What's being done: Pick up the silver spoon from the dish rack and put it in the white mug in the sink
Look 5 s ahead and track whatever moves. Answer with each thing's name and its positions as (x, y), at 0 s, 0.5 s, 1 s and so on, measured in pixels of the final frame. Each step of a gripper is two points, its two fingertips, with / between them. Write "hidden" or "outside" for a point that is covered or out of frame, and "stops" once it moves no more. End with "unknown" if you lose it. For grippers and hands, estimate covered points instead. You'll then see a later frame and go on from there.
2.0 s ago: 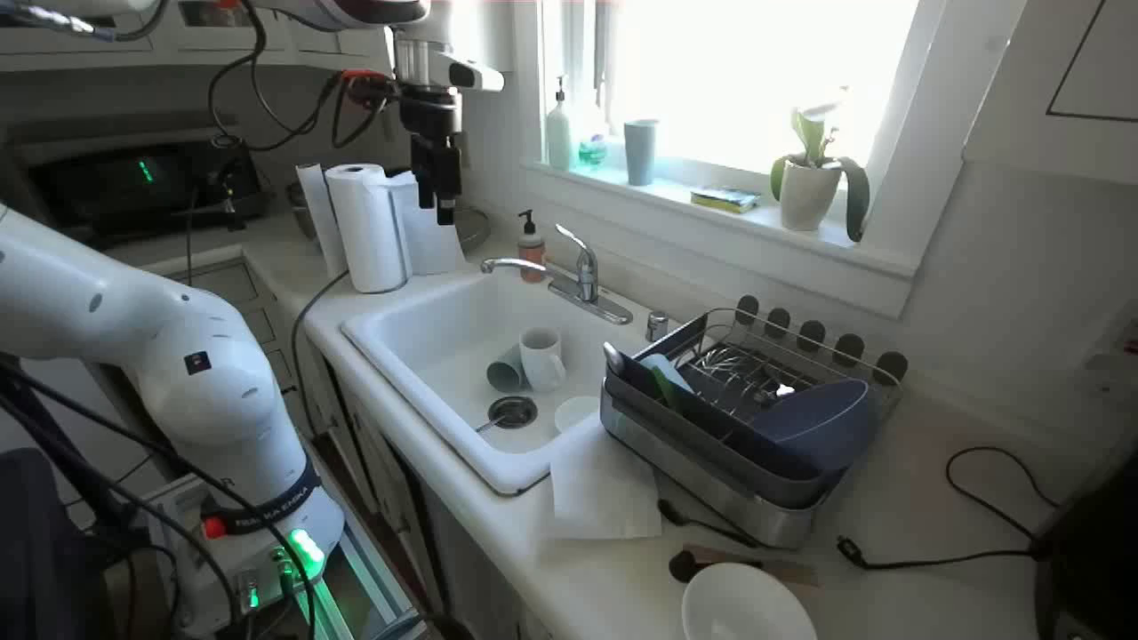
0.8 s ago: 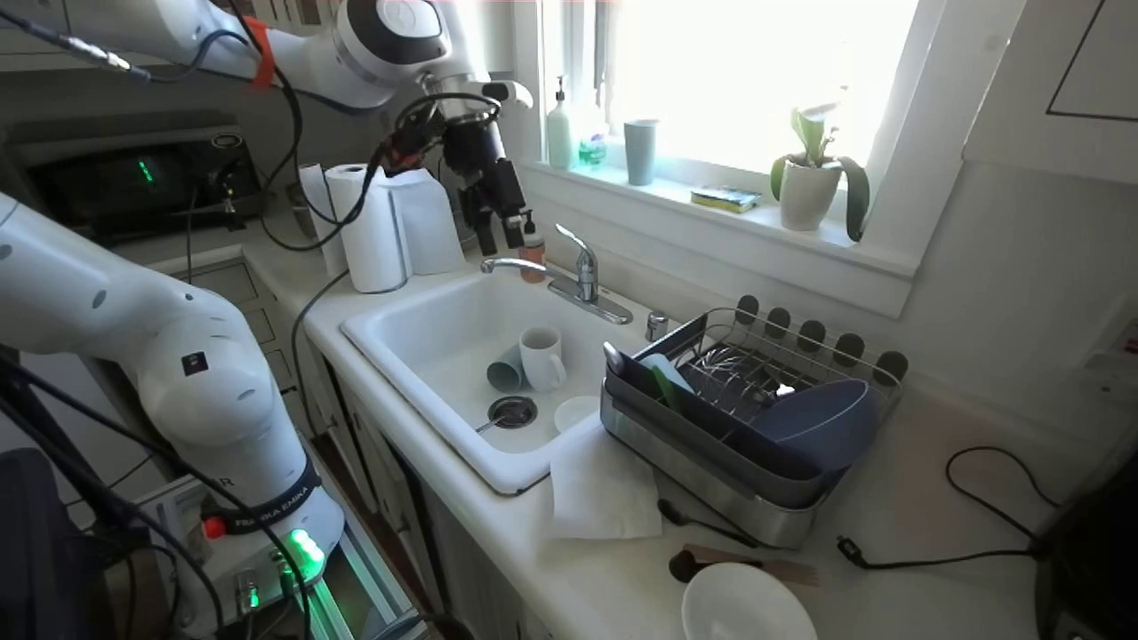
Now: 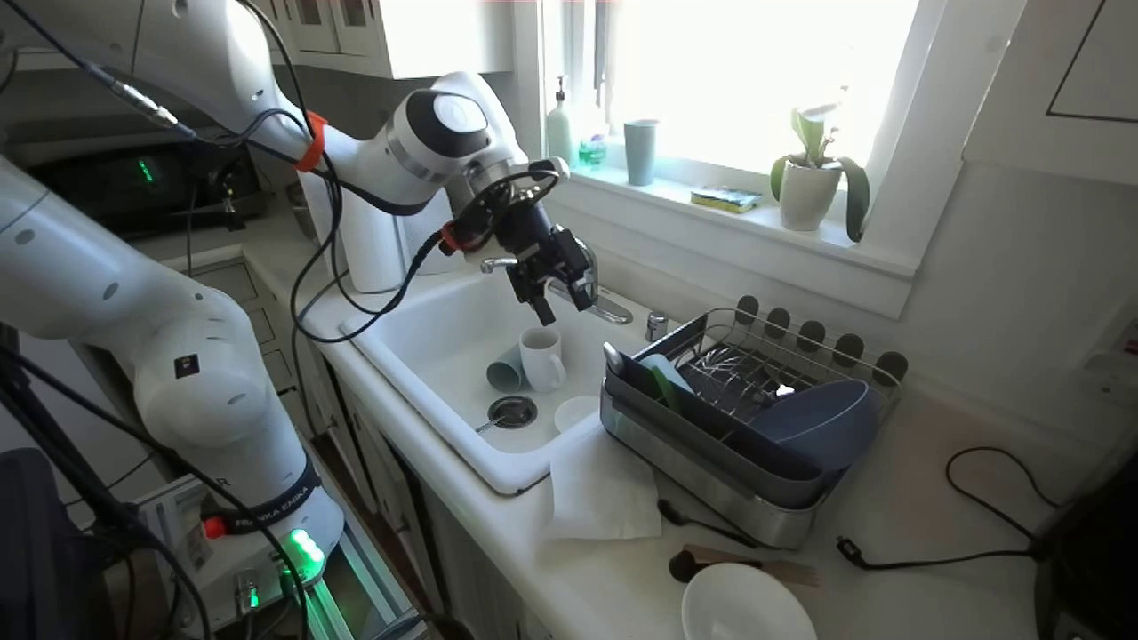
silver spoon: (628, 375) (628, 375) (628, 375) (628, 375) (628, 375) (632, 372) (636, 370) (640, 365) (642, 332) (609, 264) (560, 270)
gripper: (586, 307)/(554, 322) (606, 331)/(573, 342) (615, 346)/(589, 351) (619, 351)/(599, 356) (622, 349)/(607, 353) (619, 352)/(612, 354) (627, 342)/(625, 343) (636, 334)/(634, 335) (642, 296)/(640, 297) (608, 220)/(607, 221) (564, 237)/(563, 237)

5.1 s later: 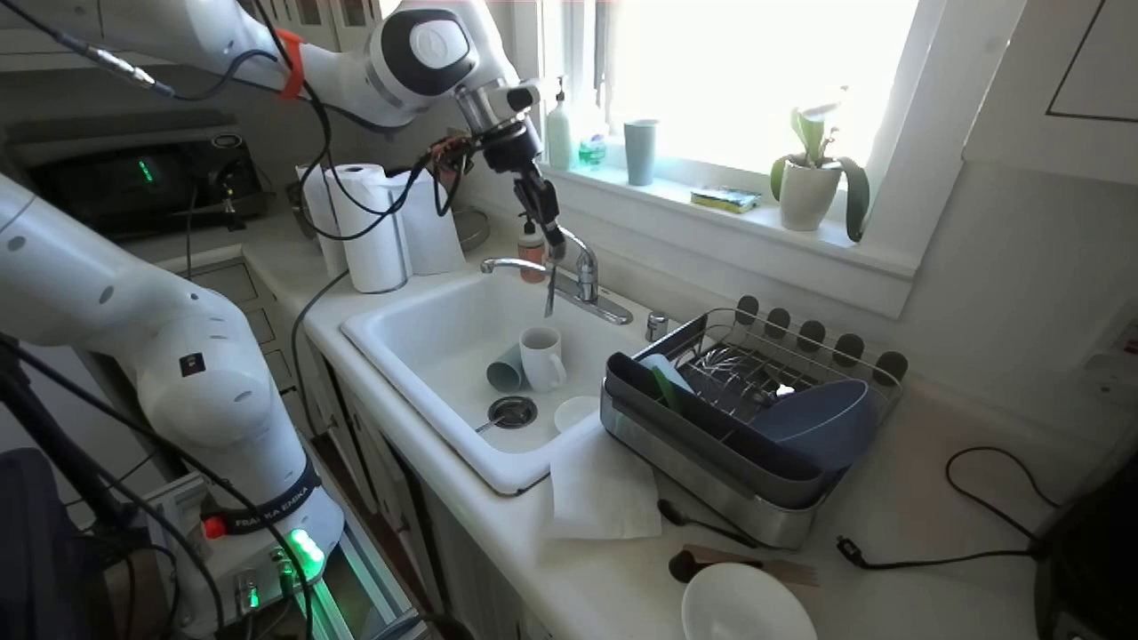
silver spoon: (553, 272) (537, 290) (542, 292) (542, 292) (541, 306) (541, 319) (543, 332) (547, 342) (547, 343) (542, 342) (532, 340)
gripper: (560, 243)/(559, 243) (547, 270)/(546, 269) (550, 274)/(550, 273) (551, 273)/(550, 272) (549, 279)/(548, 279) (551, 301)/(551, 300) (552, 318)/(551, 317) (554, 323)/(554, 322) (556, 323)/(555, 322) (550, 323)/(550, 322) (541, 324)/(541, 323)

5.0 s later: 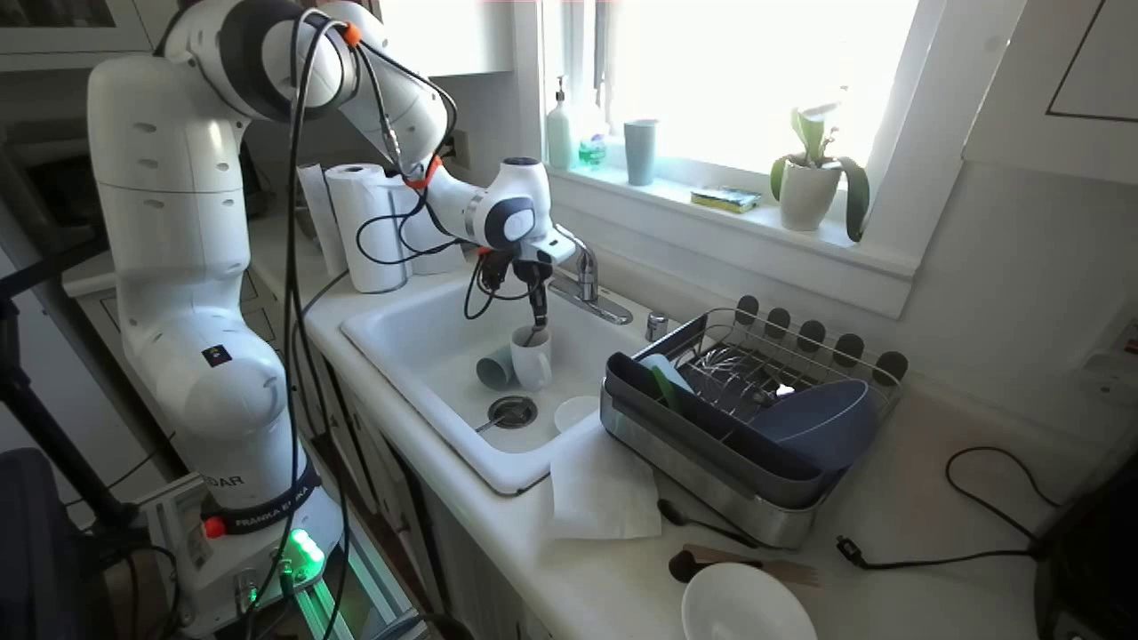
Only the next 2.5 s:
gripper: (541, 324)/(541, 323) (539, 324)/(539, 323) (540, 324)/(540, 323) (540, 329)/(537, 318) (534, 334)/(525, 312) (544, 307)/(528, 285)

